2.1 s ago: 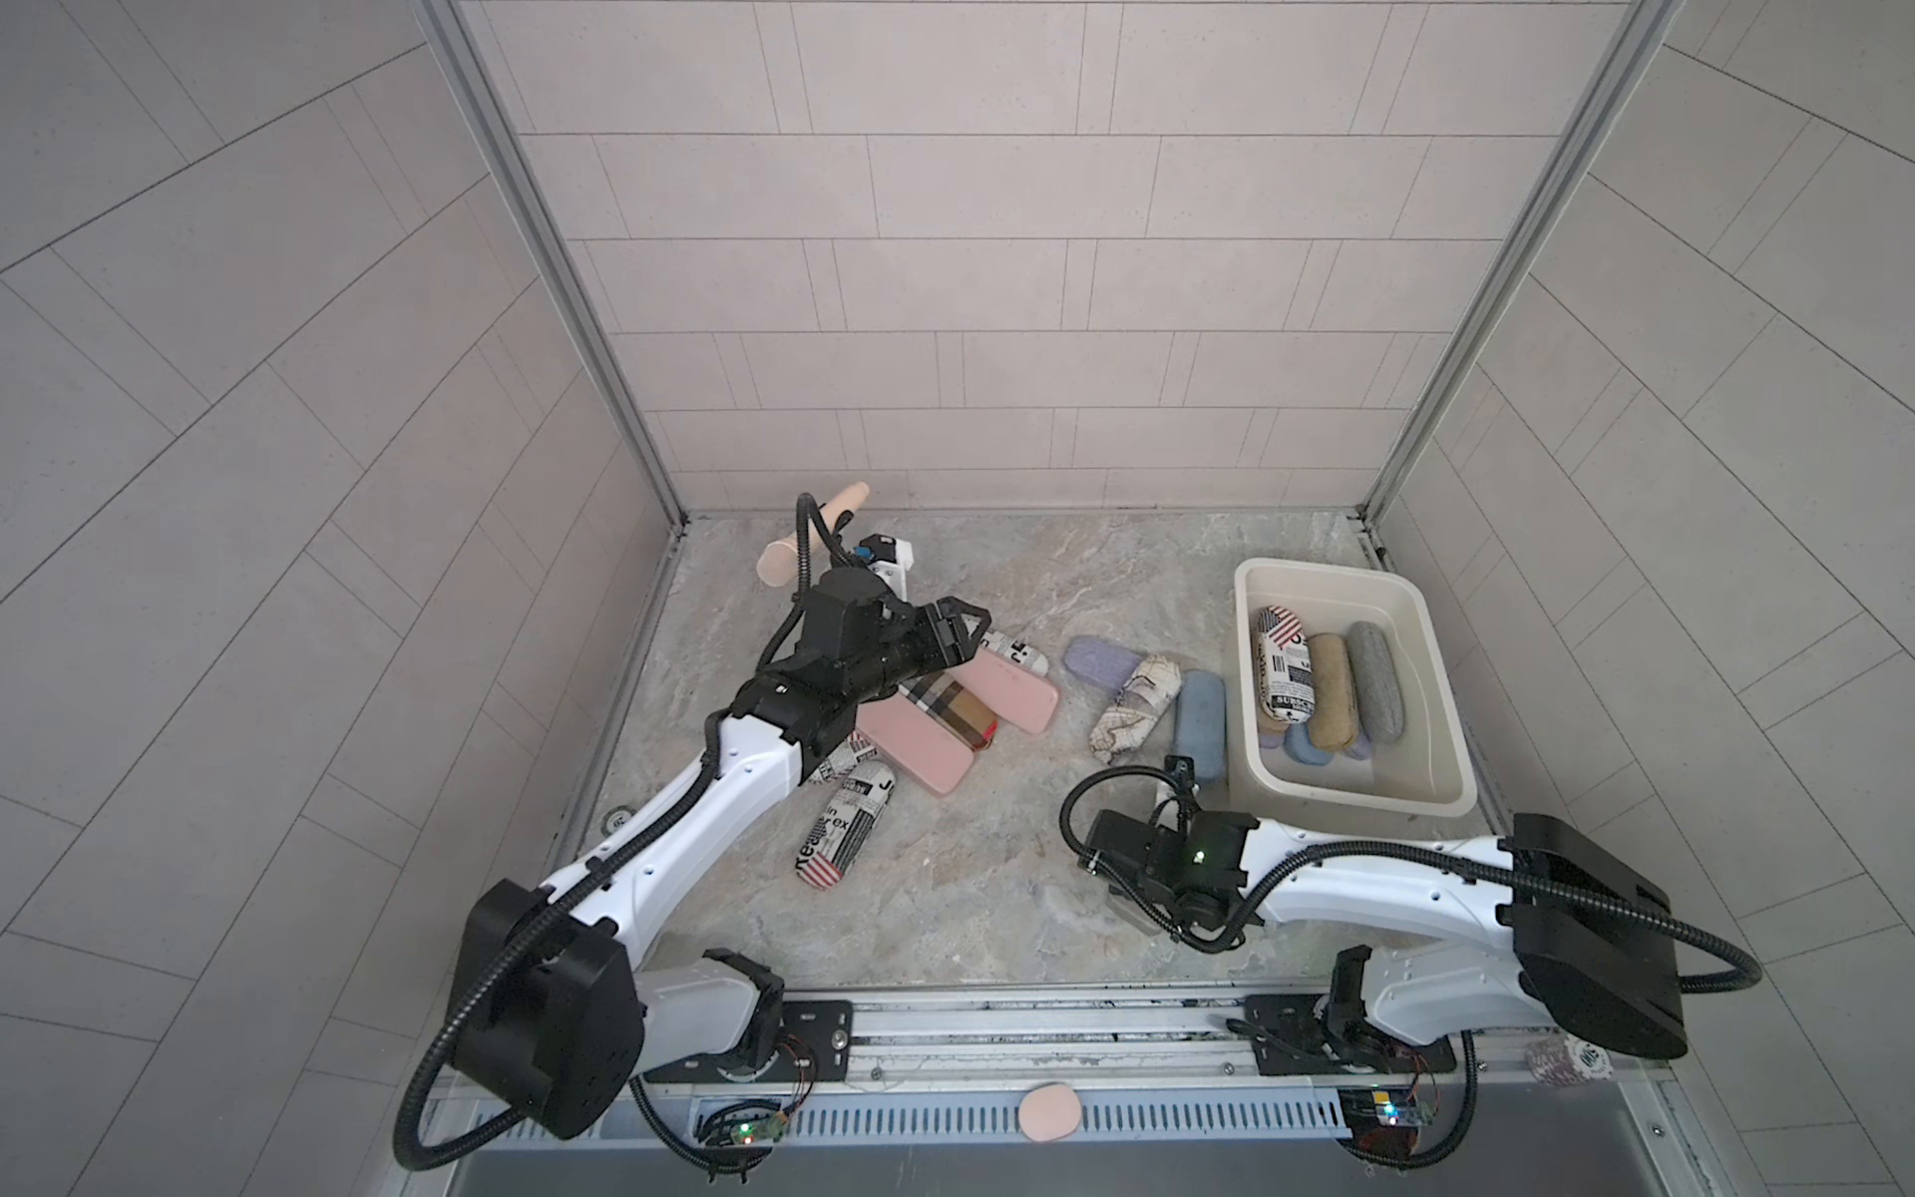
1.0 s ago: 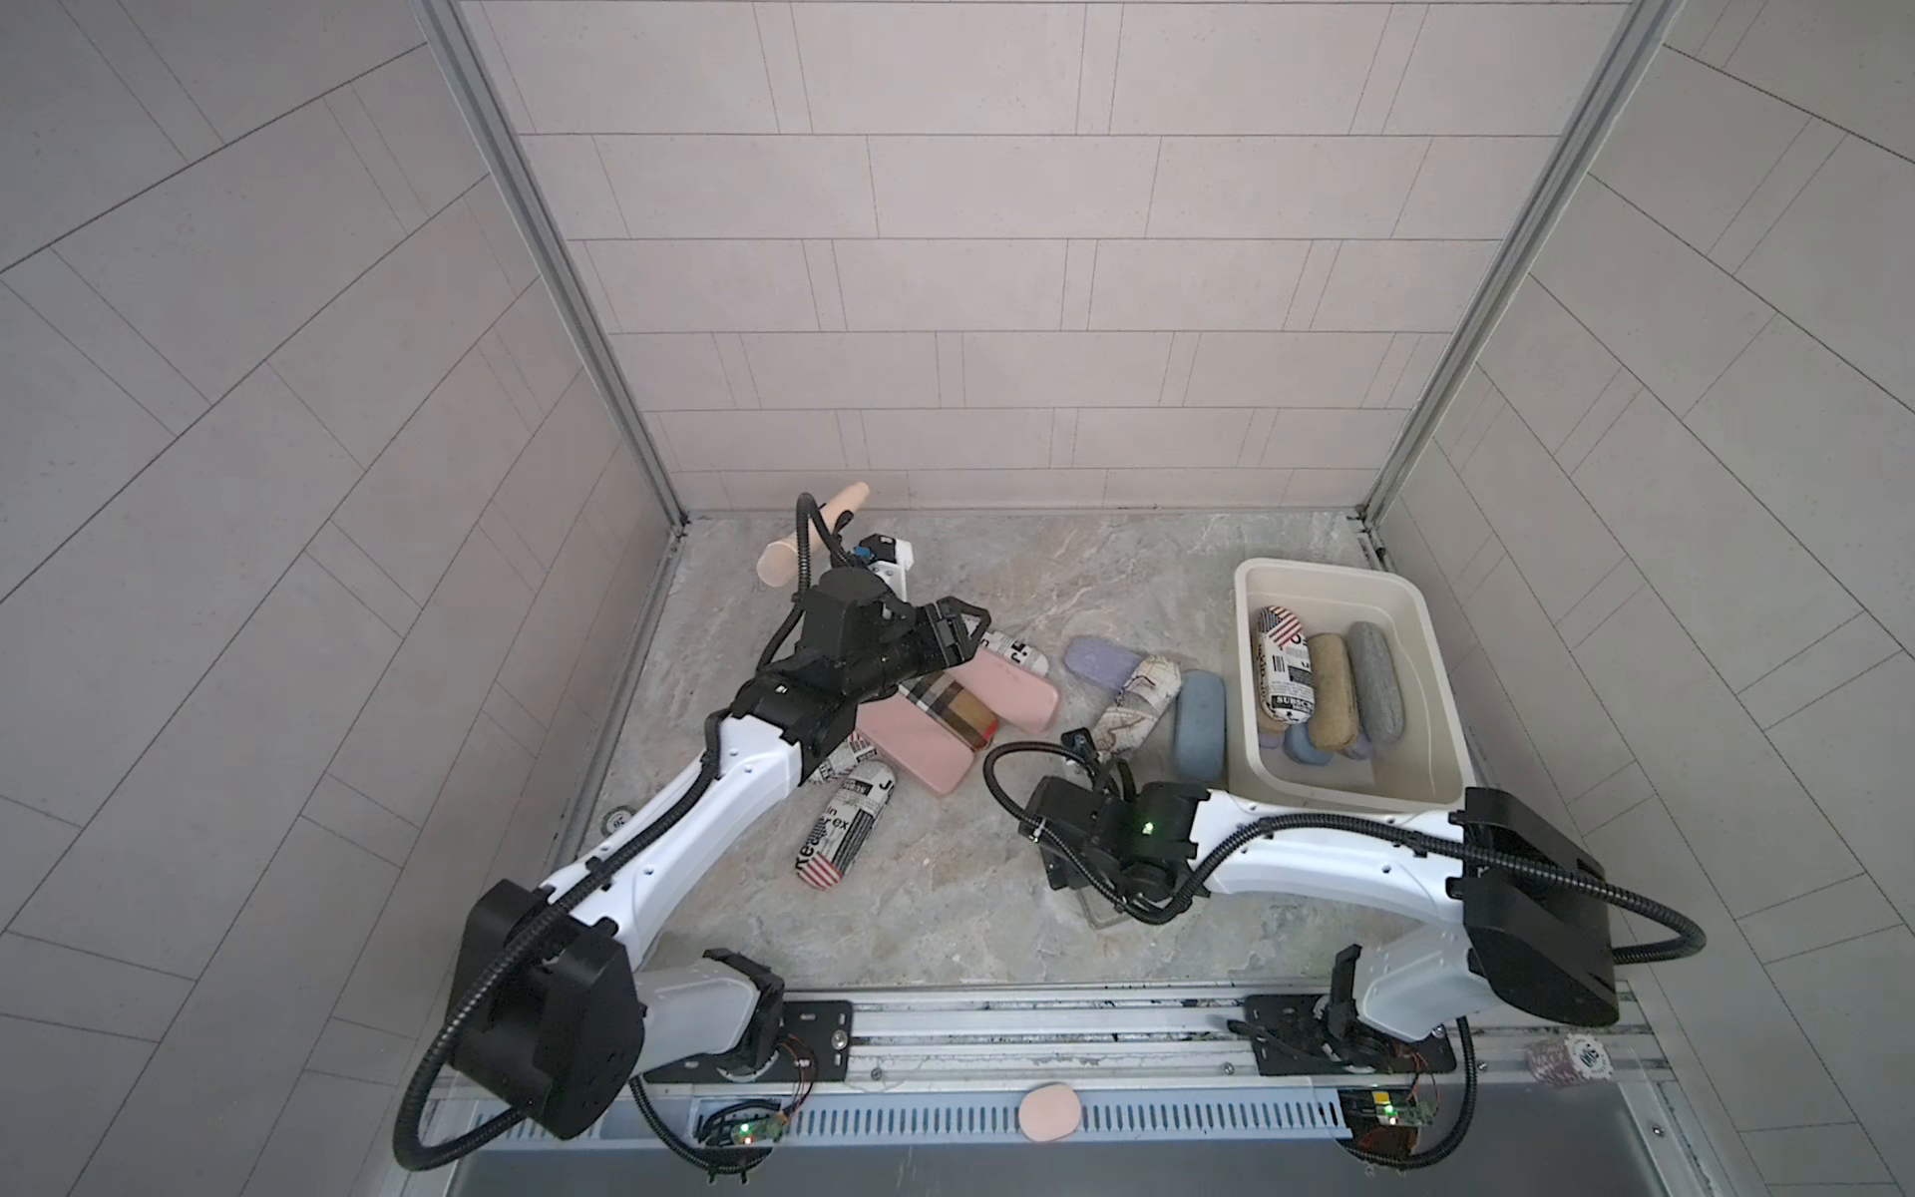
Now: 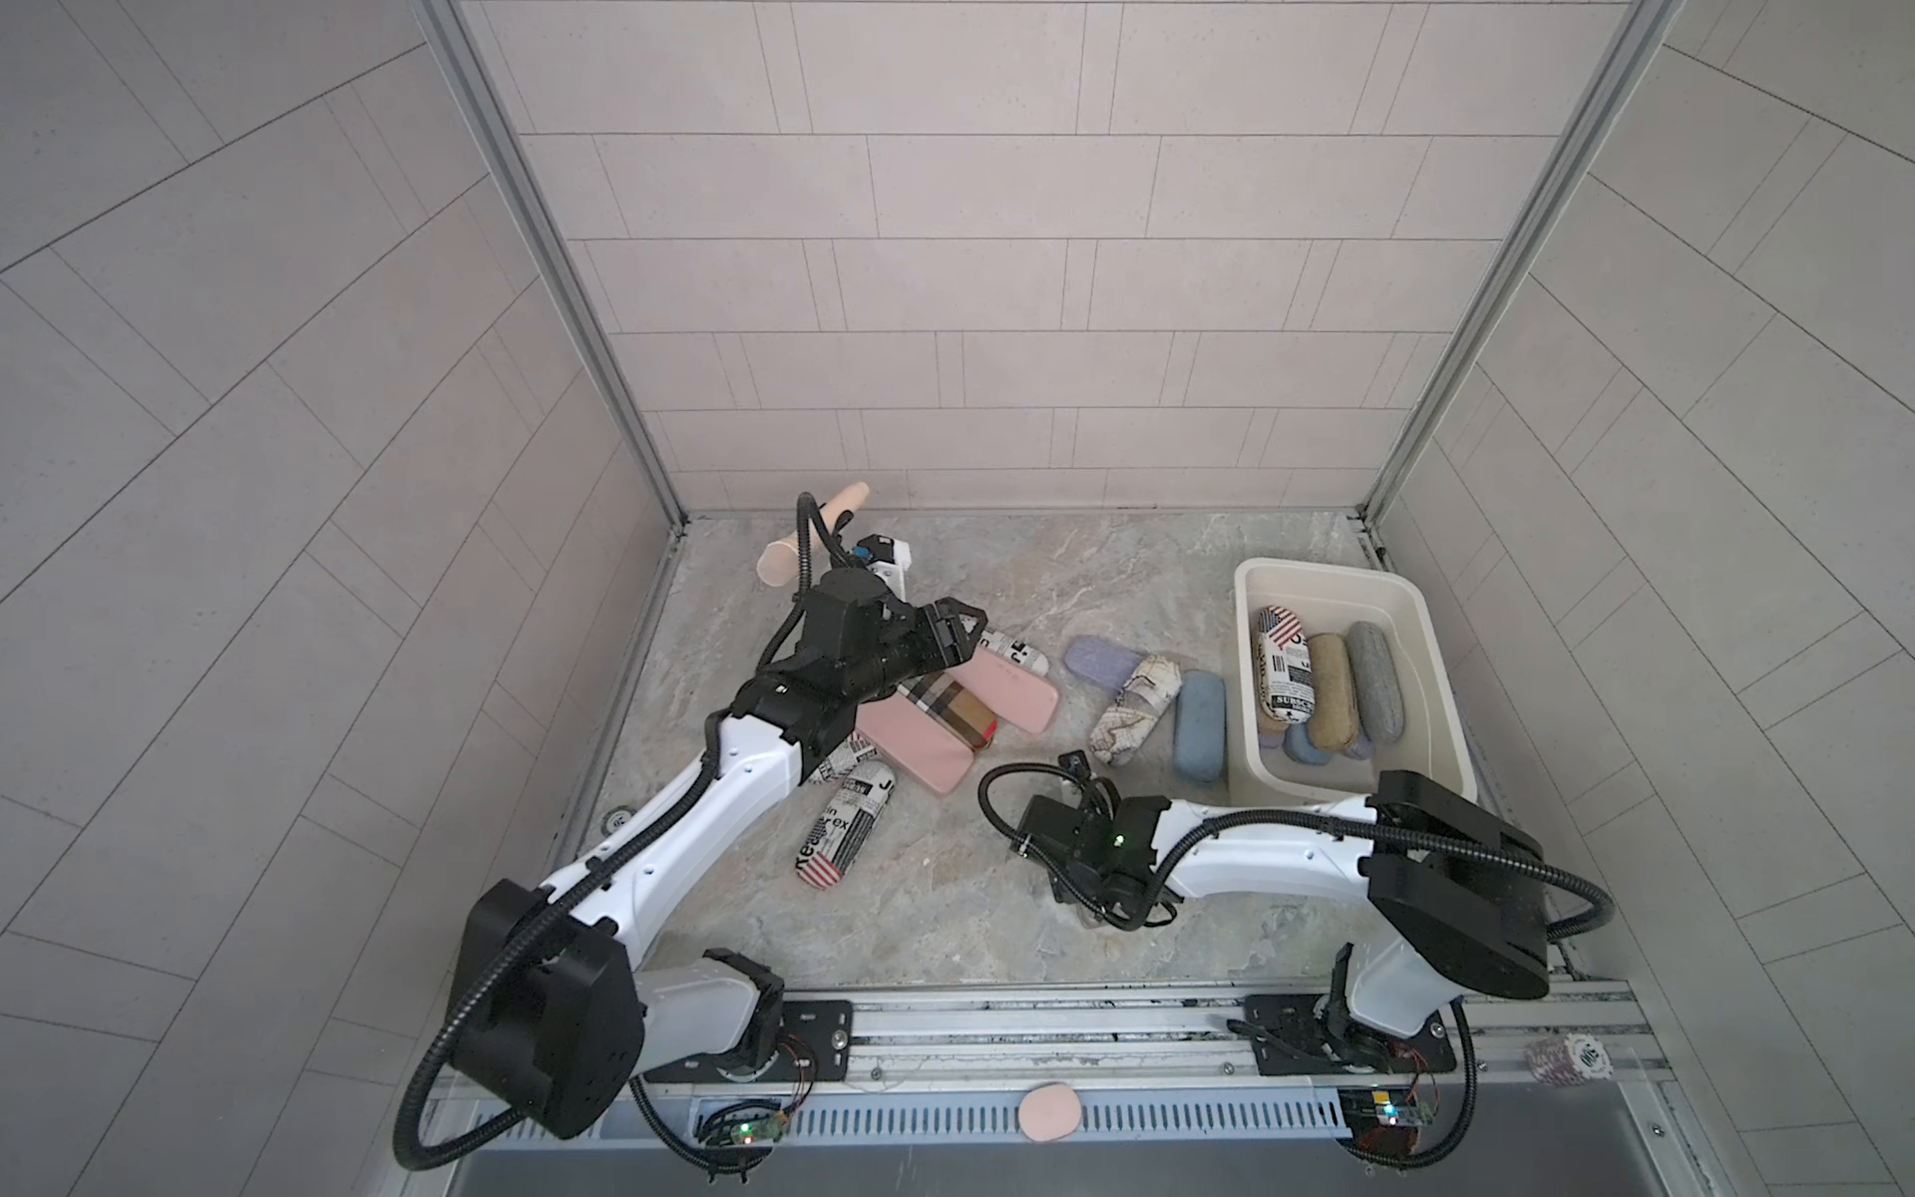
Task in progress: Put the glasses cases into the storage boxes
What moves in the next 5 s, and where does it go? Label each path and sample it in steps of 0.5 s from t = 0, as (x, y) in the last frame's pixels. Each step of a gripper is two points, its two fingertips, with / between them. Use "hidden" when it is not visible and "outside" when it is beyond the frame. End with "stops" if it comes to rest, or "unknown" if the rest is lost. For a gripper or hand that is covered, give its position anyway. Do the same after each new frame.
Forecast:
grey rectangular glasses case: (1098, 880) (1095, 871) (1110, 754) (1209, 637) (1269, 682) (1293, 737) (1296, 743) (1308, 747) (1311, 748) (1311, 748) hidden
left gripper: (987, 613)/(972, 643) (987, 613)/(972, 643) (987, 613)/(972, 643) (1021, 621)/(1004, 653) (1052, 645)/(1030, 674) (1067, 661)/(1044, 688) (1064, 661)/(1043, 688) (1061, 663)/(1040, 690) (1032, 657)/(1017, 691) (977, 672)/(954, 715) (962, 694)/(925, 743)
right gripper: (1062, 895)/(1125, 868) (1062, 886)/(1125, 859) (1077, 774)/(1140, 752) (1183, 667)/(1244, 654) (1241, 699)/(1301, 693) (1260, 743)/(1322, 740) (1256, 746)/(1320, 742) (1273, 729)/(1331, 730) (1271, 715)/(1321, 726) (1220, 704)/(1246, 738) (1189, 706)/(1201, 756)

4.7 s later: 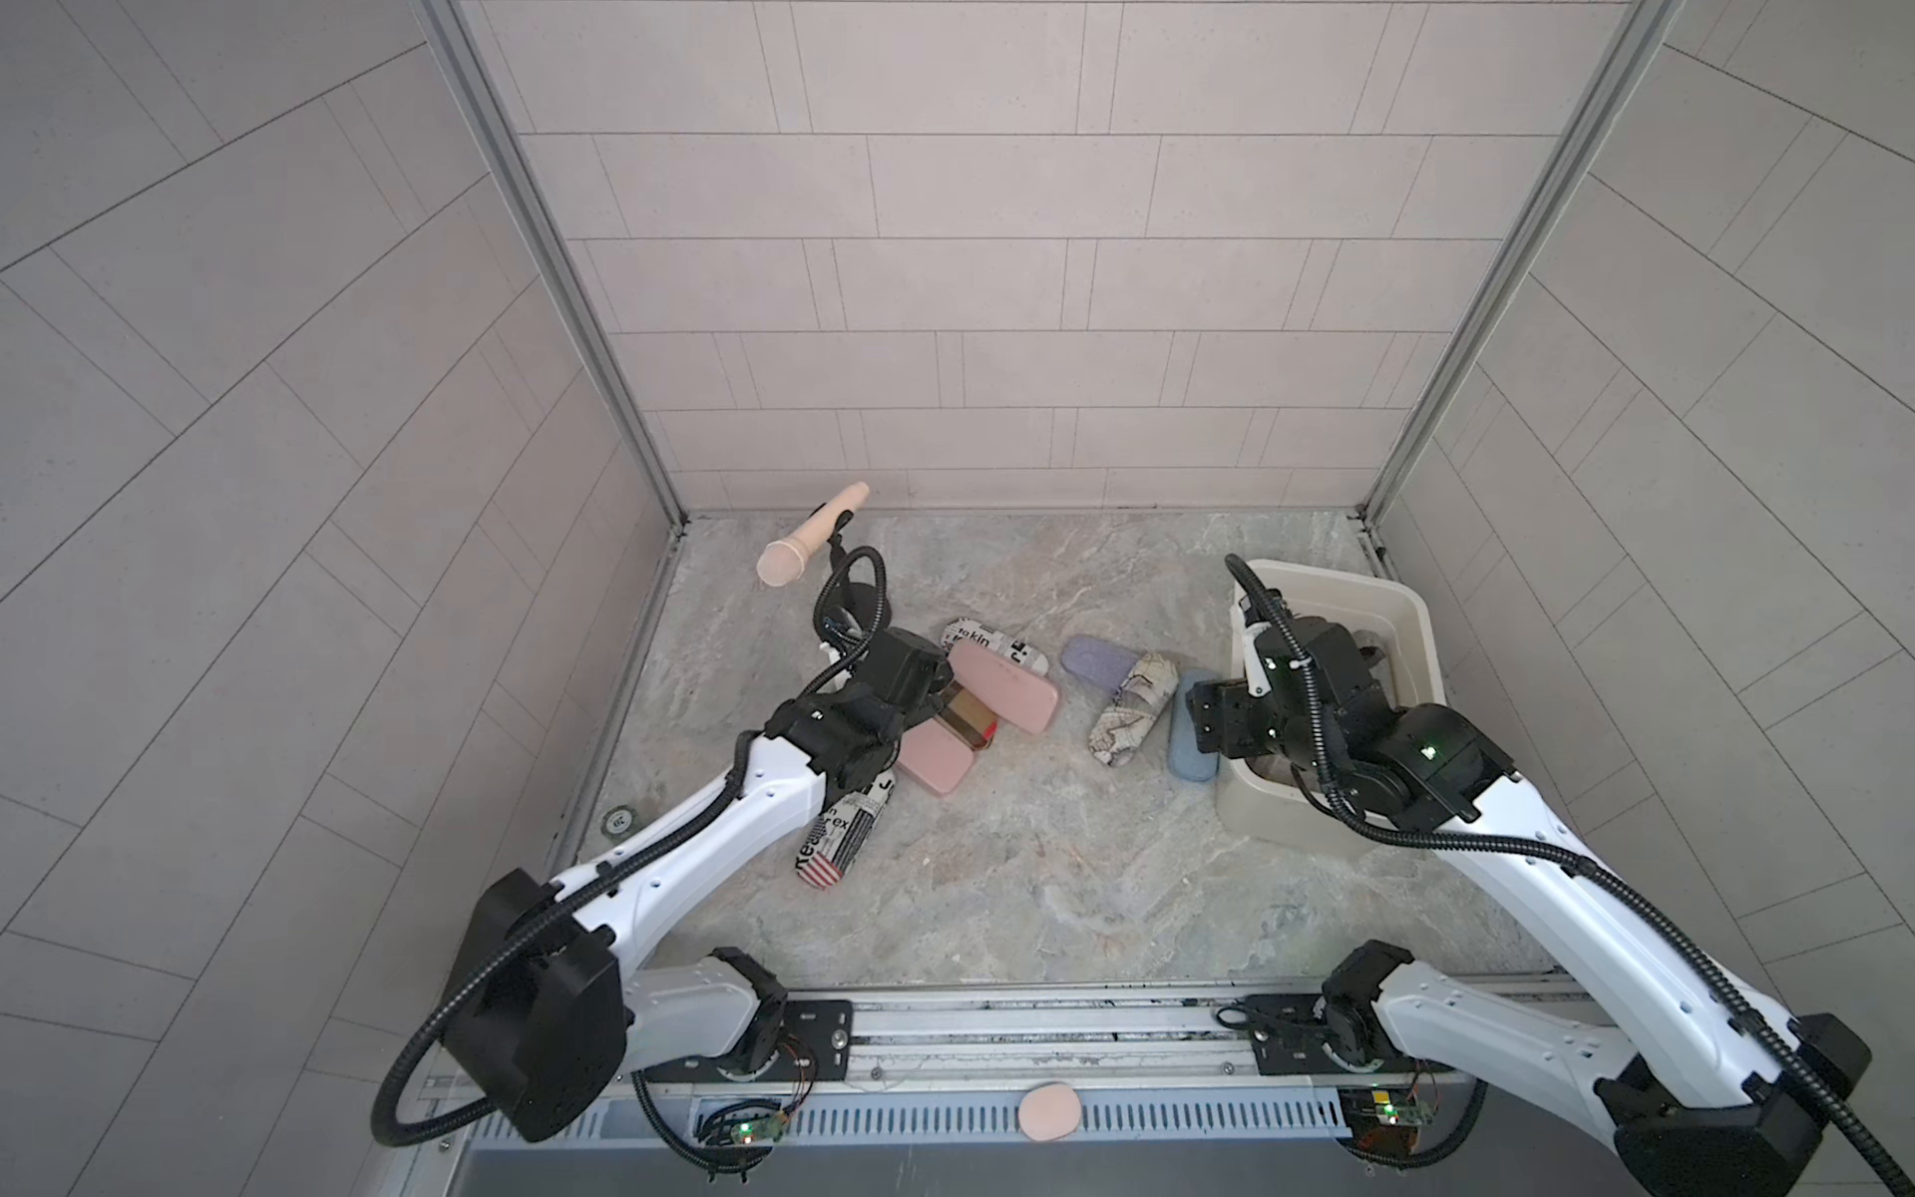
pink glasses case: (913, 742) (913, 742) (919, 739) (943, 739) (1020, 808) (1029, 826) (1029, 826) (1029, 826) (1053, 788) (1077, 750) (1071, 664)
left gripper: (952, 685)/(922, 730) (969, 700)/(928, 751) (963, 709)/(919, 754) (981, 721)/(934, 766) (1050, 796)/(996, 838) (1056, 790)/(994, 832) (1056, 781)/(963, 823) (1053, 778)/(961, 826) (1080, 737)/(1003, 773) (1107, 697)/(1045, 719) (1092, 622)/(1053, 649)
right gripper: (1191, 697)/(1203, 745) (1188, 712)/(1200, 763) (1191, 721)/(1203, 775) (1194, 721)/(1206, 775) (1200, 718)/(1212, 775) (1215, 715)/(1221, 772) (1227, 718)/(1233, 775) (1230, 721)/(1236, 778) (1216, 720)/(1229, 777) (1202, 718)/(1222, 775) (1131, 694)/(1161, 742)

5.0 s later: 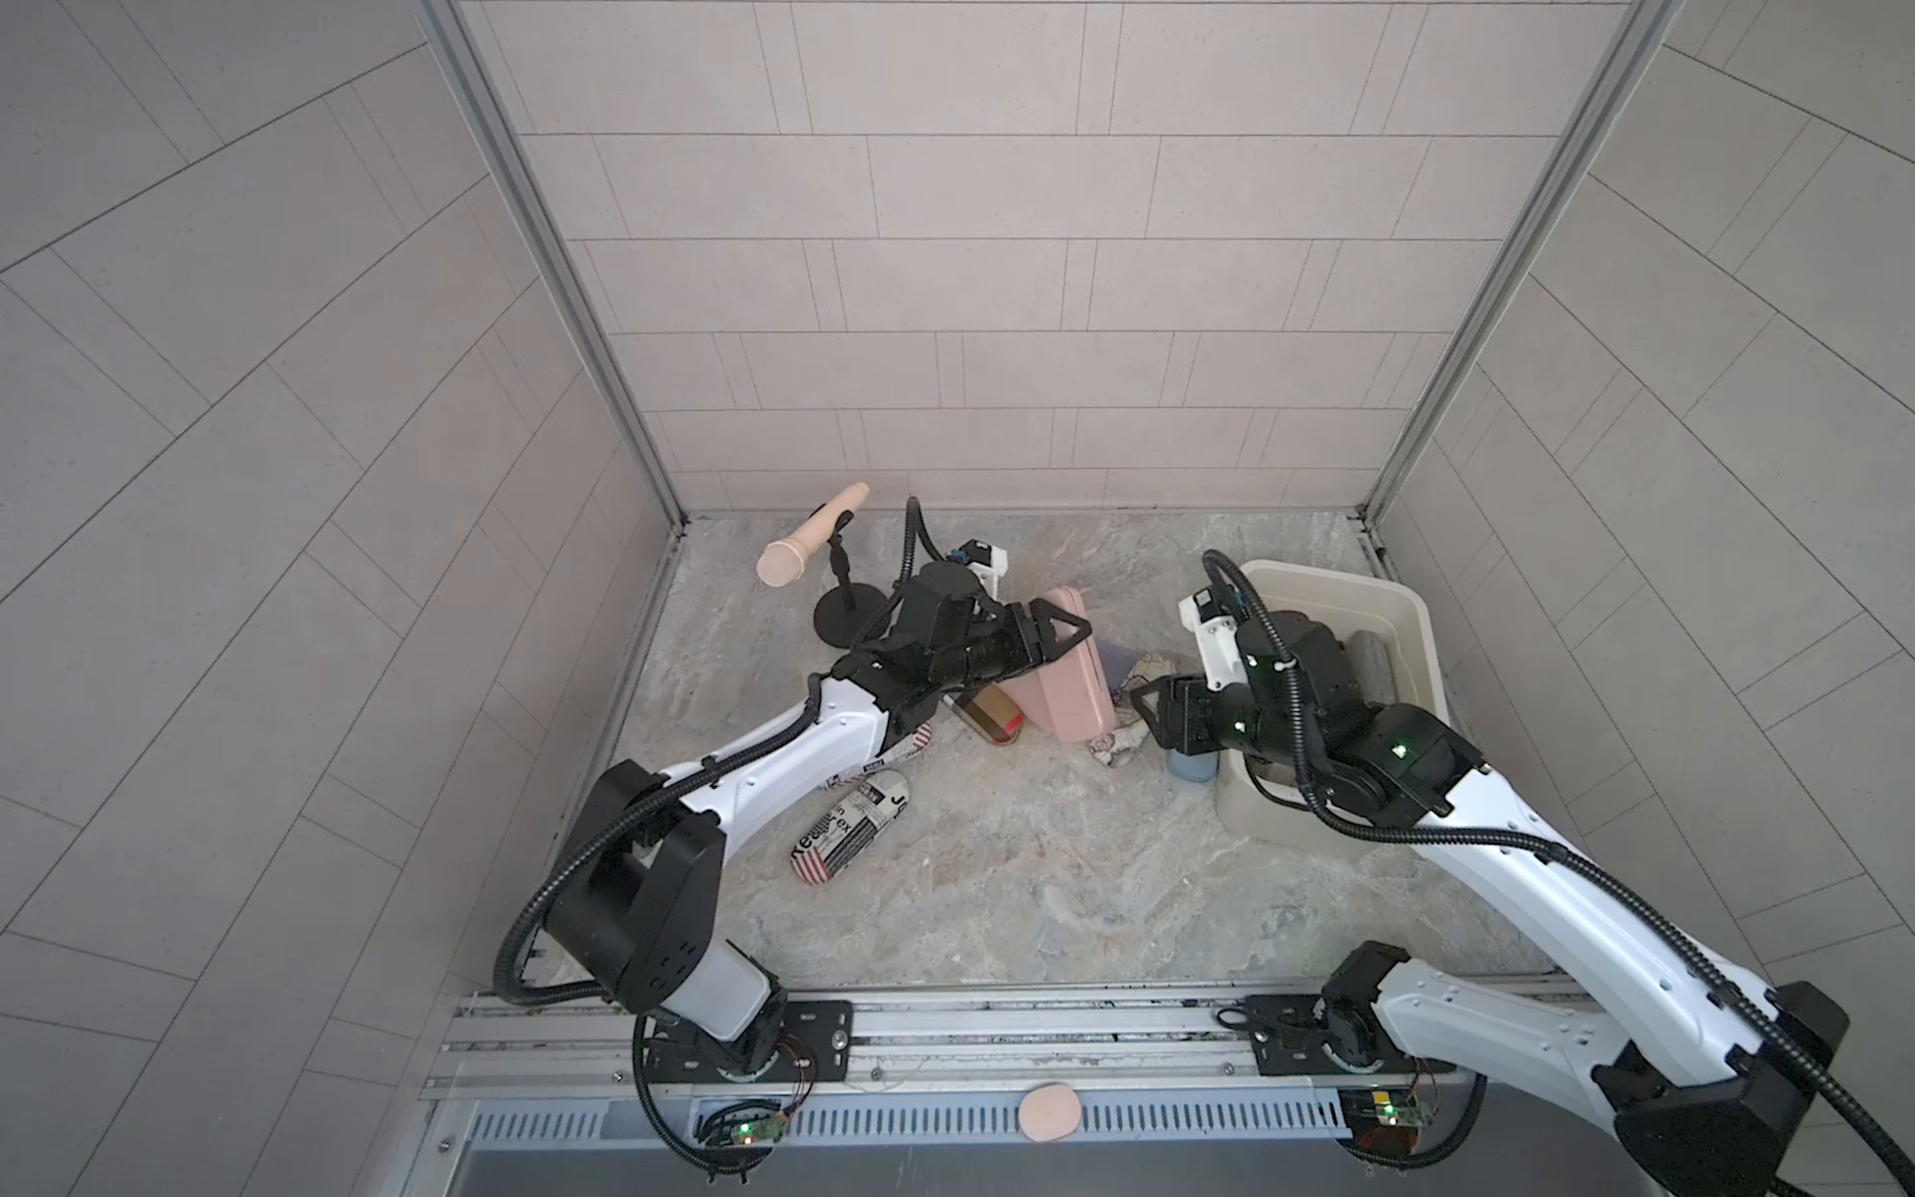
pink glasses case: (1071, 664) (1066, 654) (1077, 651) (1151, 643) (1305, 628) (1260, 655) stops
flag and newsprint glasses case: (850, 826) (850, 826) (850, 826) (850, 826) (850, 826) (850, 826) (850, 826) (850, 826) (850, 826) (856, 826) (925, 829)
left gripper: (1092, 622)/(1053, 649) (1087, 615)/(1048, 644) (1071, 596)/(1028, 633) (1041, 566)/(999, 615) (1032, 560)/(996, 610) (1035, 566)/(996, 610) (1038, 566)/(999, 610) (1023, 593)/(996, 625) (937, 754)/(889, 784) (871, 793)/(898, 829) (937, 796)/(963, 841)
right gripper: (1131, 694)/(1161, 742) (1076, 681)/(1105, 718) (1072, 676)/(1104, 707) (1142, 671)/(1172, 691) (1290, 658)/(1320, 667) (1242, 658)/(1278, 664) (1248, 643)/(1284, 658) (1251, 685)/(1266, 727) (1236, 688)/(1248, 745) stops

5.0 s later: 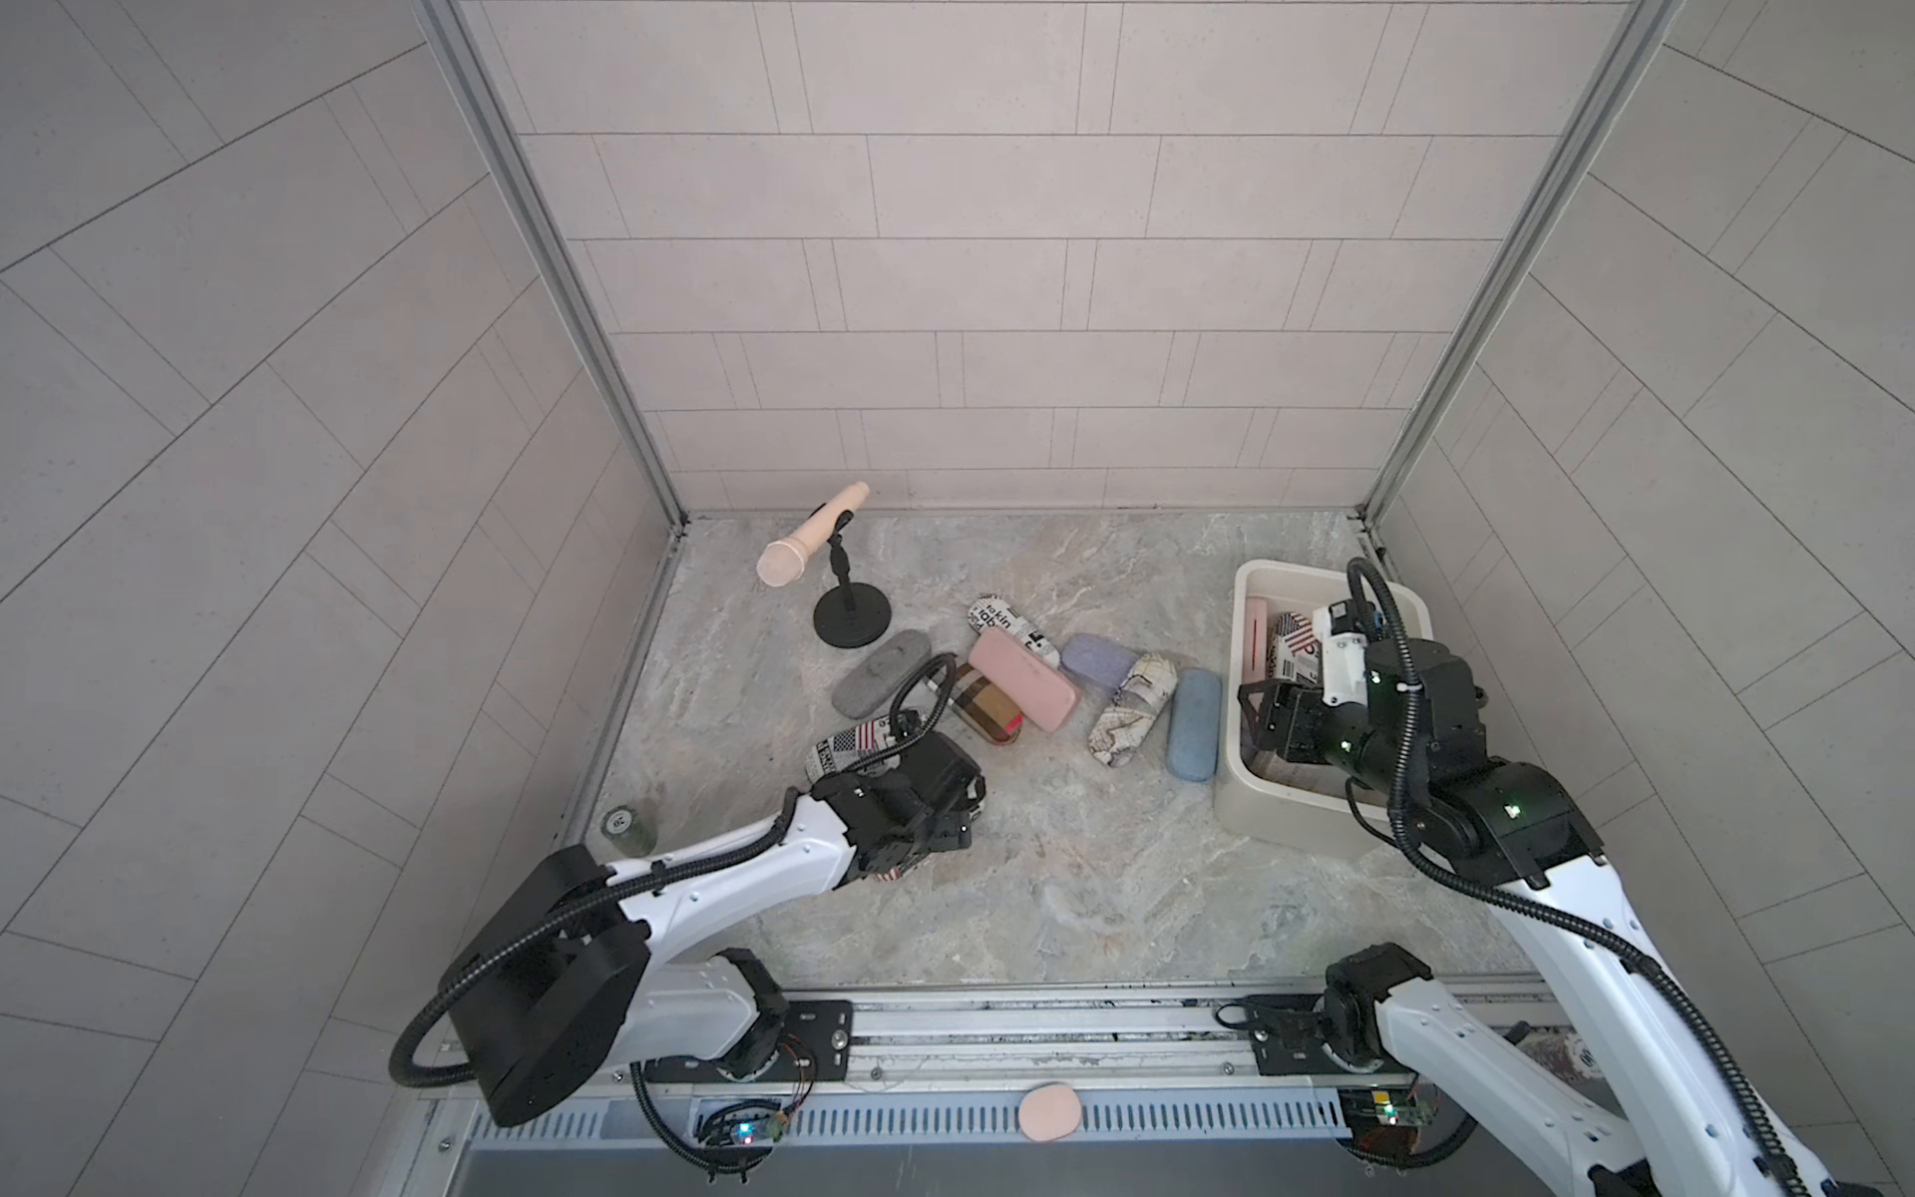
flag and newsprint glasses case: (925, 829) (946, 838) (948, 838) (957, 843) (965, 847) (969, 850) (987, 829) (1068, 625) (1068, 652) stops
left gripper: (937, 796)/(963, 841) (976, 784)/(1008, 826) (961, 808)/(985, 859) (957, 822)/(990, 868) (954, 836)/(996, 877) (952, 844)/(1002, 883) (963, 826)/(1011, 856) (1050, 631)/(1092, 658) (1050, 670)/(1092, 691) stops
right gripper: (1239, 694)/(1251, 751) (1242, 697)/(1251, 754) (1239, 700)/(1248, 757) (1233, 704)/(1247, 761) (1227, 707)/(1245, 764) (1224, 709)/(1245, 766) (1224, 709)/(1245, 766) (1221, 655)/(1236, 709) (1203, 634)/(1224, 688) (1154, 628)/(1174, 676) (1105, 621)/(1123, 664)

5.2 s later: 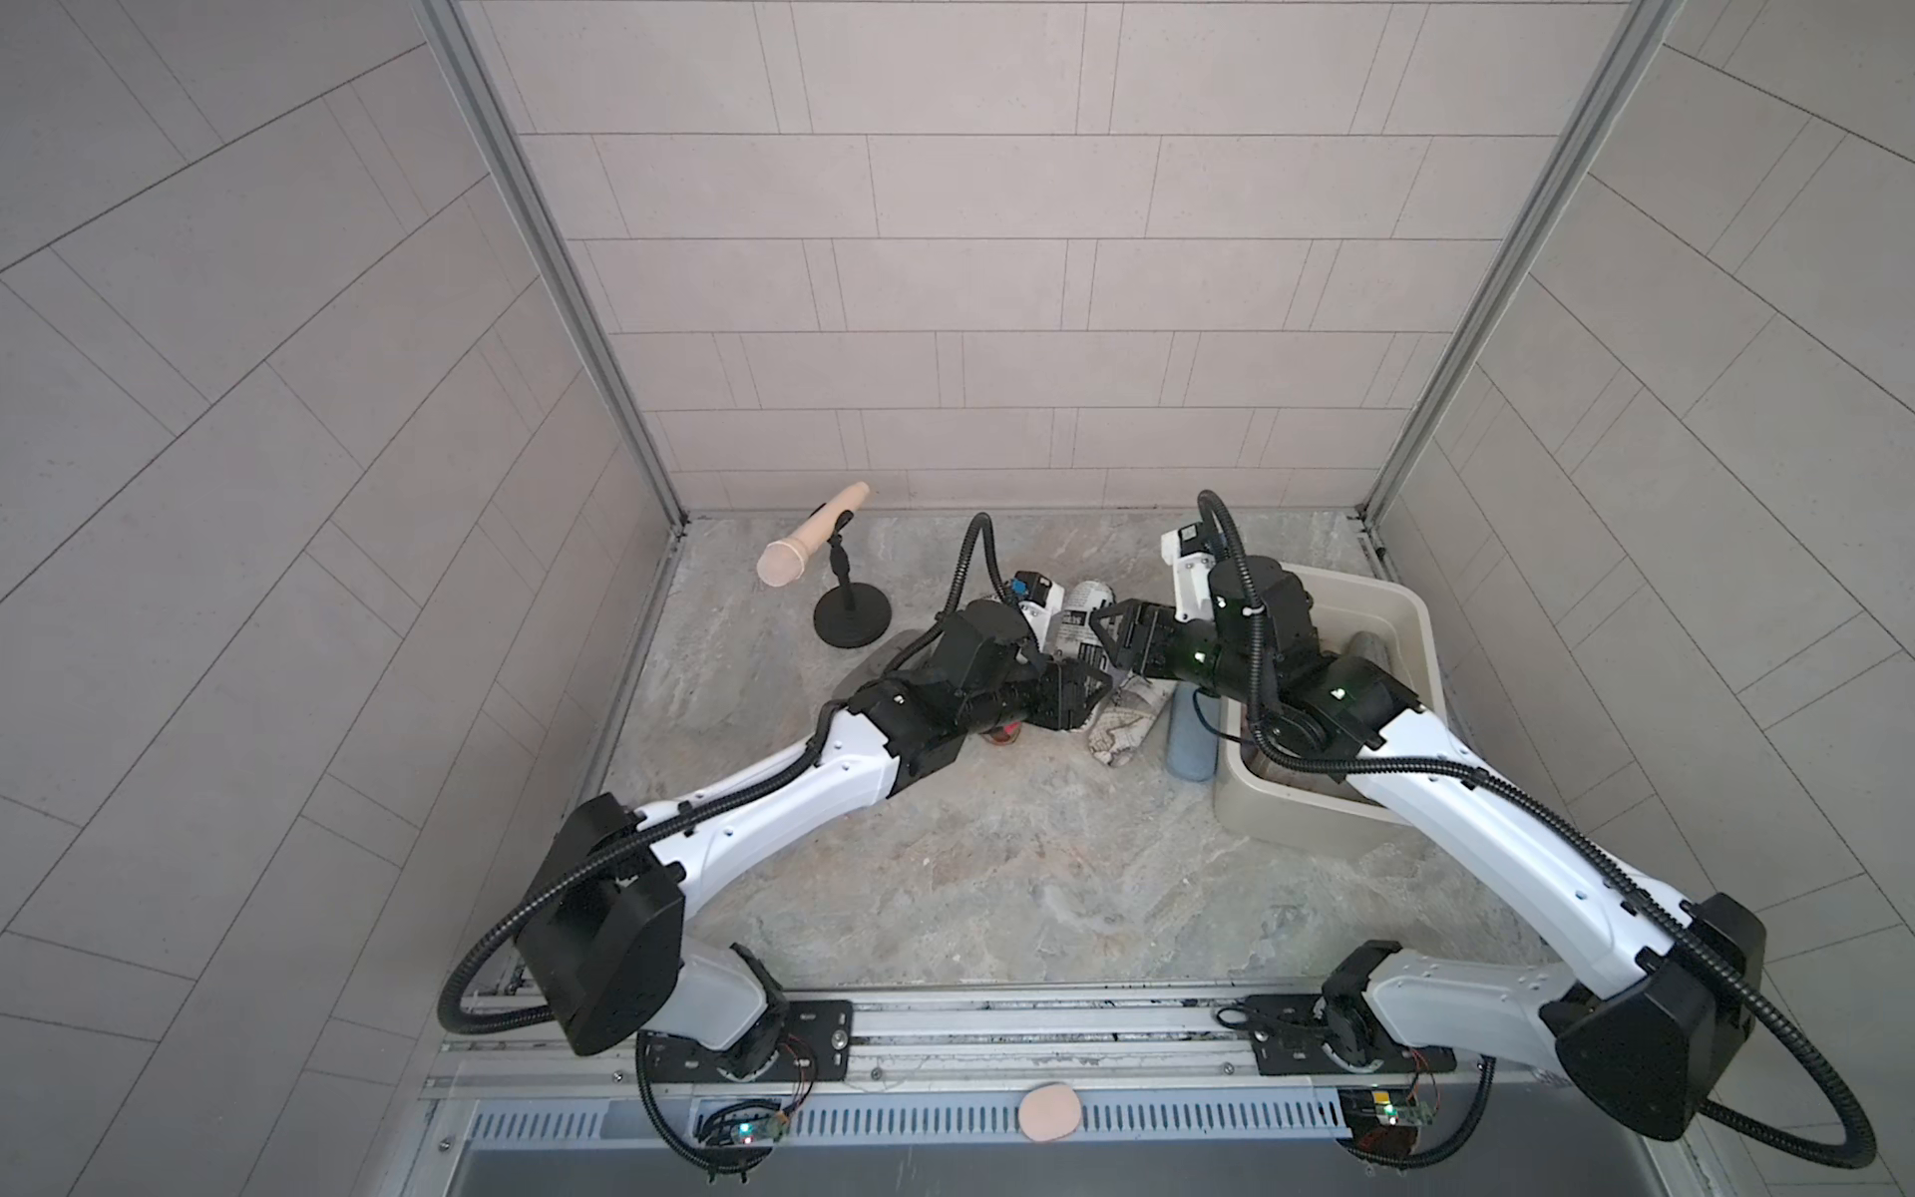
flag and newsprint glasses case: (1080, 646) (1084, 644) (1176, 618) (1296, 597) (1296, 651) (1283, 646) stops
left gripper: (1065, 670)/(1107, 688) (1074, 668)/(1107, 699) (1081, 658)/(1089, 703) (1084, 648)/(1064, 704) (1077, 655)/(1059, 709) (1066, 649)/(1052, 705) (1028, 629)/(1028, 681) (1011, 622)/(1014, 676) (990, 607)/(996, 658) stops
right gripper: (1089, 616)/(1110, 661) (1078, 625)/(1104, 659) (1163, 608)/(1193, 630) (1281, 590)/(1317, 602) (1278, 624)/(1317, 637) (1249, 618)/(1291, 637) (1148, 672)/(1163, 712) (1095, 688)/(1107, 733) (1089, 712)/(1143, 730) (1095, 700)/(1152, 727) (1103, 700)/(1155, 726)

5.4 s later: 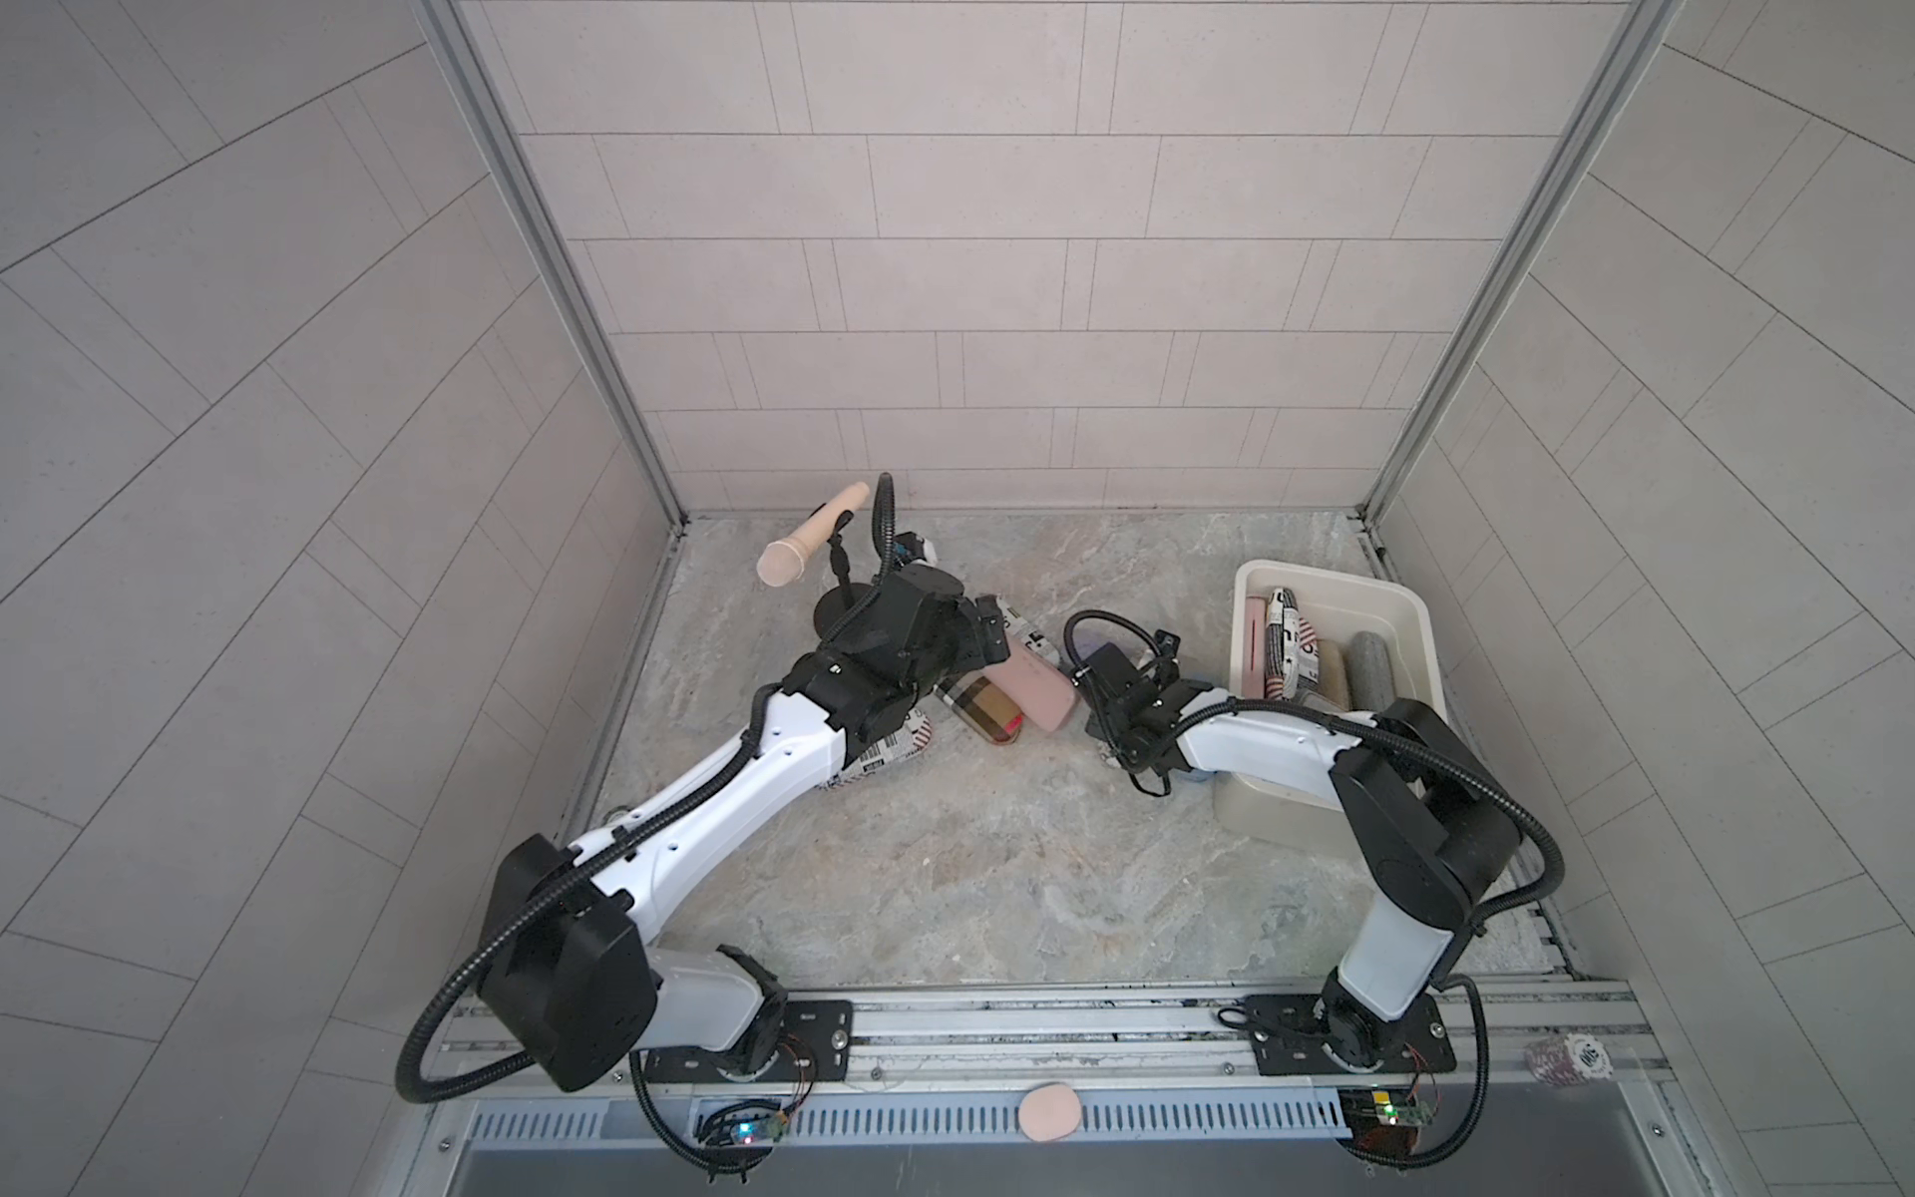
flag and newsprint glasses case: (871, 745) (871, 745) (871, 745) (871, 745) (871, 745) (871, 745) (871, 745) (878, 764) (895, 821) stops
map-print glasses case: (1137, 709) hidden hidden (1362, 639) (1368, 667) hidden hidden hidden hidden hidden hidden
left gripper: (996, 598)/(1002, 655) (996, 598)/(1002, 655) (1016, 606)/(1015, 658) (1037, 613)/(1029, 662) (1033, 613)/(1027, 664) (992, 637)/(986, 687) (934, 674)/(930, 720) (904, 725)/(930, 758) (894, 783)/(937, 801) (887, 807)/(938, 801) (889, 829)/(943, 814)
right gripper: (1110, 700)/(1158, 724) (1095, 675)/(1146, 689) (1217, 633)/(1266, 642) (1331, 635)/(1386, 649) (1336, 650)/(1401, 674) (1293, 657)/(1339, 695) (1230, 659)/(1245, 714) (1232, 667)/(1247, 729) (1229, 664)/(1244, 727) (1220, 666)/(1236, 725) (1209, 670)/(1227, 727)

